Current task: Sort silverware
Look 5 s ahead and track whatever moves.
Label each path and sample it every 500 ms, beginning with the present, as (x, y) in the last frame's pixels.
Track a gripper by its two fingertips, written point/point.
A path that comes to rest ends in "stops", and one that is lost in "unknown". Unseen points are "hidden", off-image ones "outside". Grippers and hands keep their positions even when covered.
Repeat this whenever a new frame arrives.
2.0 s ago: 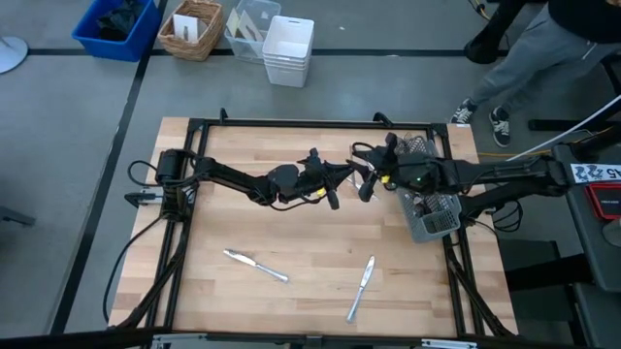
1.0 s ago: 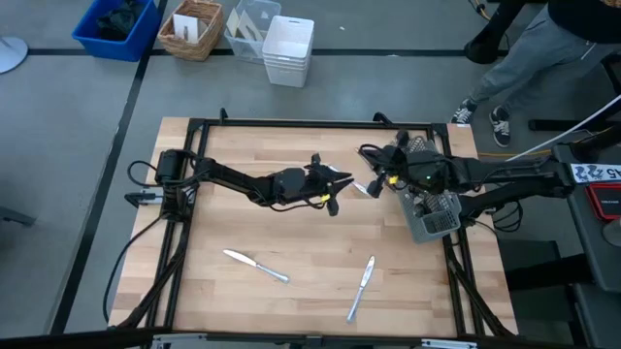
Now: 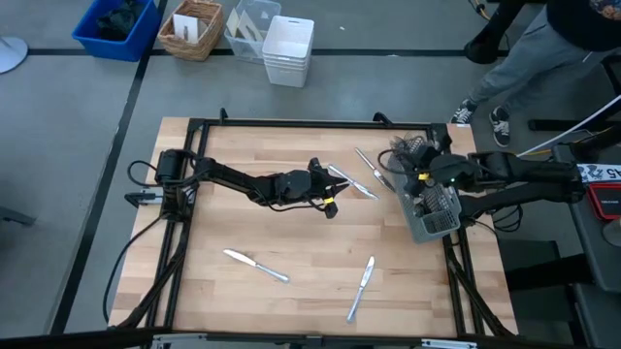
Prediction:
silver table knife: (256, 266) (256, 266) (256, 266) (256, 266) (256, 266) (256, 266) (256, 266) (256, 266) (256, 266) (254, 266) (281, 250)
robot's left gripper: (348, 181)/(349, 184) (348, 181)/(349, 184) (347, 181)/(349, 185) (345, 185)/(347, 189) (304, 227)/(304, 231) (267, 261)/(267, 264) (256, 261)/(256, 265) (255, 259)/(254, 270) (259, 258)/(258, 268) (260, 263)/(260, 265) (278, 255)/(278, 257)
robot's right gripper: (402, 154)/(403, 154) (404, 162)/(404, 161) (406, 157)/(407, 156) (404, 162)/(408, 156) (391, 165)/(395, 160) (381, 175)/(383, 169) (381, 175)/(383, 169) (381, 175)/(383, 169) (381, 175)/(383, 169) (381, 175)/(383, 169) (380, 183)/(382, 177)

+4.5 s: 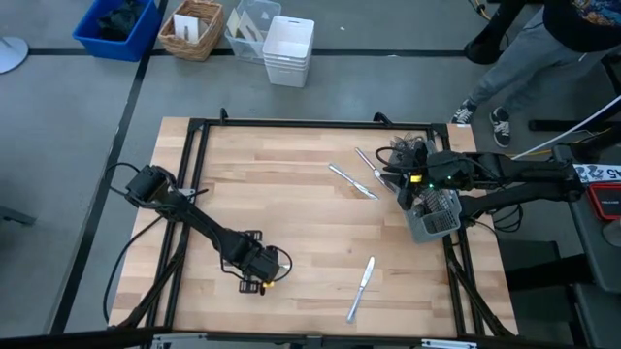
silver table knife: (254, 266) (281, 250) (308, 234) (319, 219) (318, 219) (318, 219) (318, 219) (318, 219) (318, 219) (319, 218) (324, 211)
robot's left gripper: (260, 263)/(260, 265) (278, 255)/(278, 257) (309, 236)/(309, 238) (319, 218)/(320, 219) (321, 219)/(321, 220) (321, 218)/(322, 219) (321, 218)/(322, 219) (321, 218)/(322, 219) (321, 218)/(322, 219) (321, 218)/(322, 220) (325, 214)/(324, 219)
robot's right gripper: (381, 175)/(383, 169) (380, 183)/(382, 177) (379, 195)/(379, 188) (364, 202)/(362, 195) (344, 198)/(342, 191) (343, 198)/(341, 191) (341, 206)/(338, 199) (339, 207)/(337, 201) (339, 205)/(337, 199) (339, 204)/(339, 203) (348, 203)/(347, 202)

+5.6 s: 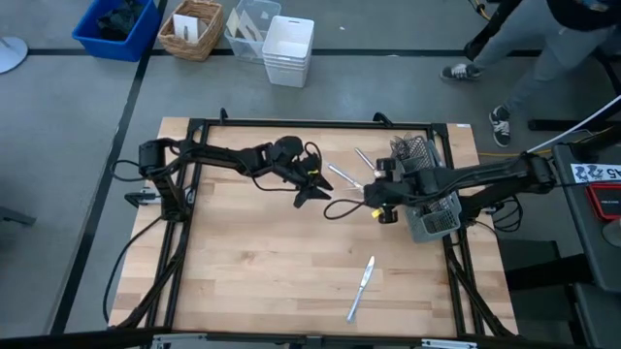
silver table knife: (349, 190) (376, 185) (393, 170) (396, 149) (376, 140) (360, 143) (356, 149) (356, 153) (357, 156) (359, 159) (363, 161)
robot's left gripper: (333, 191)/(331, 199) (340, 170)/(338, 179) (338, 139)/(337, 148) (339, 143)/(338, 152) (348, 162)/(345, 173) (345, 140)/(346, 151) (344, 140)/(343, 152) (342, 142)/(341, 148) (342, 146)/(342, 146) (344, 150)/(344, 150) (346, 151)/(346, 151)
robot's right gripper: (371, 189)/(371, 188) (387, 183)/(387, 181) (390, 174)/(390, 173) (399, 153)/(400, 152) (396, 151)/(397, 150) (385, 161)/(386, 160) (383, 163)/(383, 162) (382, 165)/(383, 164) (381, 168)/(383, 165) (380, 172)/(381, 168) (379, 175)/(382, 166)

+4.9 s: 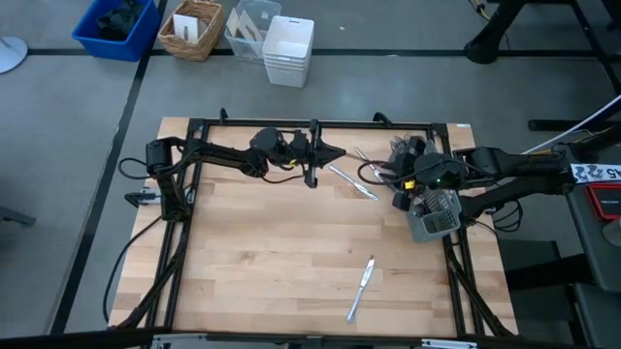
silver table knife: (361, 160) (372, 169) (383, 181) (388, 181) hidden hidden hidden hidden hidden hidden hidden
robot's left gripper: (345, 150)/(345, 150) (352, 163)/(352, 163) (369, 175)/(369, 175) (373, 179)/(373, 179) (374, 185)/(374, 185) (374, 184)/(374, 184) (374, 173)/(374, 181) (368, 175)/(368, 182) stops
robot's right gripper: (379, 175)/(381, 168) (382, 162)/(387, 150) (367, 182)/(370, 171) (359, 177)/(361, 165) (357, 182)/(359, 171) (357, 179)/(357, 178) (361, 170)/(361, 170) (382, 150)/(382, 150) (393, 140)/(393, 140) (393, 143)/(393, 143) (398, 140)/(398, 140)

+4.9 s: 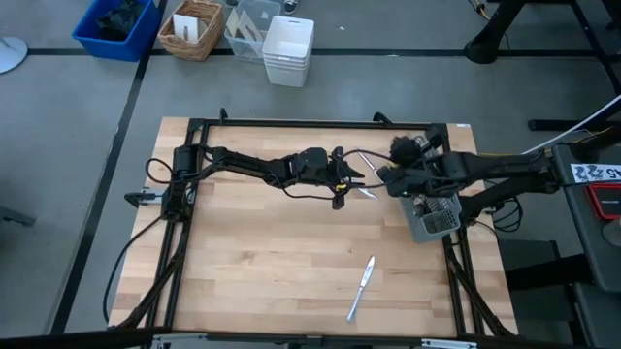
silver table knife: hidden (438, 155) (441, 171) (442, 179) stops
robot's left gripper: (365, 178)/(365, 184) (365, 178)/(365, 184) (364, 179)/(365, 185) (365, 181)/(365, 187) (359, 194)/(359, 200) (338, 218)/(337, 224) (332, 244)/(331, 250) (322, 263)/(320, 270) (320, 269)/(318, 275) (320, 269)/(317, 275) (321, 262)/(320, 268)
robot's right gripper: (395, 139)/(395, 139) (410, 145)/(410, 145) (409, 160)/(411, 159) (406, 166)/(409, 165) (391, 181)/(393, 179) (375, 233)/(375, 230) (365, 273)/(364, 267) (367, 300)/(361, 290) (363, 296)/(357, 287) (359, 290)/(358, 288) (356, 289)/(356, 287)

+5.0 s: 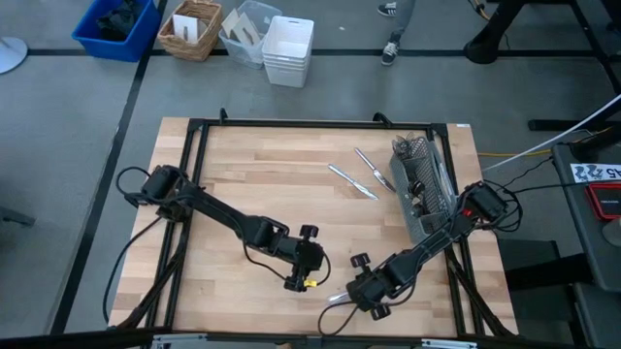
silver table knife: (361, 286) (349, 275) (357, 253) (360, 234) (362, 220) (359, 218) (350, 217) (342, 215) stops
robot's left gripper: (321, 262)/(320, 268) (311, 250)/(310, 257) (298, 225)/(297, 232) (304, 207)/(304, 214) (320, 204)/(321, 211) (332, 186)/(334, 192) (333, 184)/(335, 189) (334, 195)/(335, 201) (334, 199)/(335, 205) (339, 200)/(340, 212) (338, 200)/(339, 212)
robot's right gripper: (356, 289)/(356, 287) (344, 281)/(343, 279) (350, 258)/(349, 255) (363, 233)/(362, 231) (359, 222)/(358, 220) (358, 222)/(357, 221) (344, 220)/(342, 219) (338, 224)/(336, 224) stops

